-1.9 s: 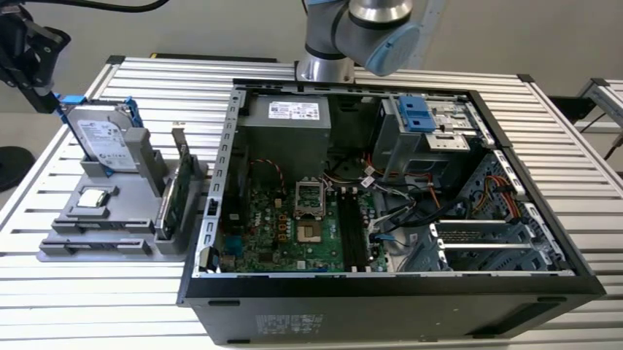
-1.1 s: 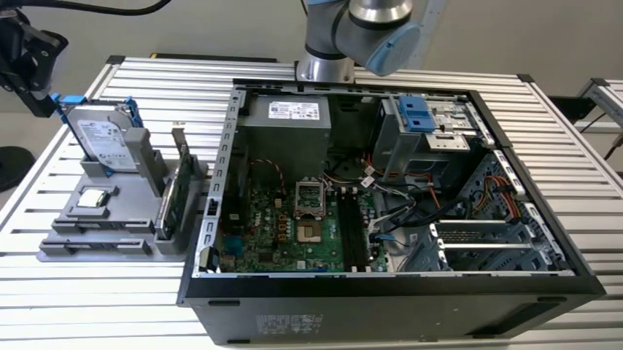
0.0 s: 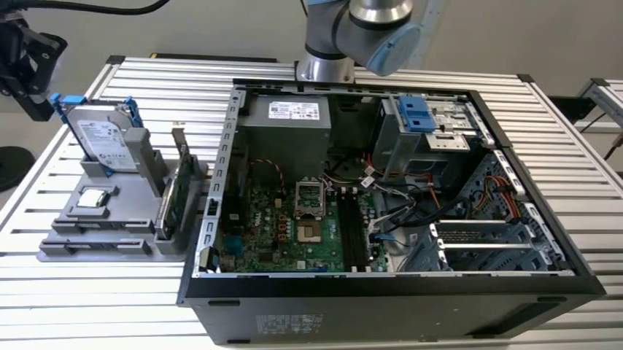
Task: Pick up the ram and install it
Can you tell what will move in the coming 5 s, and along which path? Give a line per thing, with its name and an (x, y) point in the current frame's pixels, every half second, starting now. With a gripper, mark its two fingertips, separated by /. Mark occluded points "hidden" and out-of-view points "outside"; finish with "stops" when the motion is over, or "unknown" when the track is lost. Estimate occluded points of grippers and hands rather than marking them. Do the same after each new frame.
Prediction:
gripper: (44, 119)/(44, 119) (43, 121)/(43, 121) (42, 122)/(42, 122) (40, 125)/(40, 125) (37, 130)/(37, 130) (32, 137)/(32, 137) (29, 142)/(29, 142) (27, 146)/(27, 146) (26, 148)/(26, 148) stops

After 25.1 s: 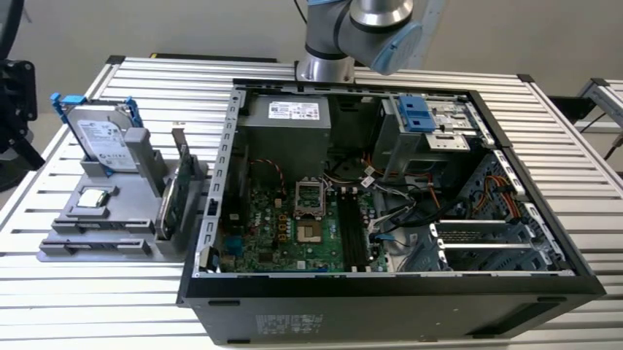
gripper: (32, 170)/(32, 170) (34, 171)/(34, 171) (35, 172)/(35, 172) (35, 172)/(35, 172) (35, 173)/(35, 173) (0, 196)/(50, 137) (0, 196)/(50, 137) (0, 197)/(51, 138) (3, 198)/(50, 139) (8, 199)/(48, 140) (11, 199)/(47, 140)

